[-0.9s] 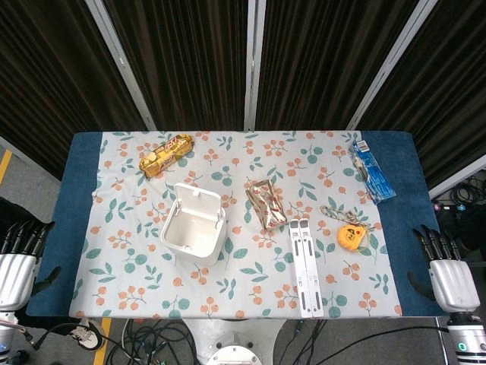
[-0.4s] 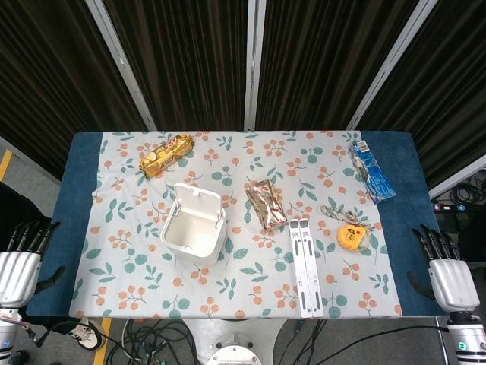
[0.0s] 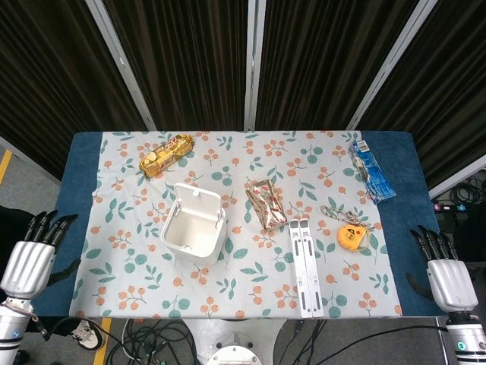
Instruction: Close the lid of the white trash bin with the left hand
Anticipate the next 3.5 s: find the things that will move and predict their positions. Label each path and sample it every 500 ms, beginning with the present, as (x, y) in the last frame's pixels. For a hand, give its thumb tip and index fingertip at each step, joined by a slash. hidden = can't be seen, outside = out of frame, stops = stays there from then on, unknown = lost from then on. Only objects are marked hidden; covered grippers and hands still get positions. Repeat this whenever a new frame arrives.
white trash bin lid: (198, 201) (198, 201) (198, 201) (198, 205) (194, 215) (193, 224) stops
left robot hand: (79, 260)/(77, 216) (138, 227)/(147, 182) (165, 215)/(180, 176) (178, 216)/(198, 180) (164, 240)/(184, 203) (167, 261)/(189, 227) (170, 266)/(191, 234) (133, 248)/(143, 209)

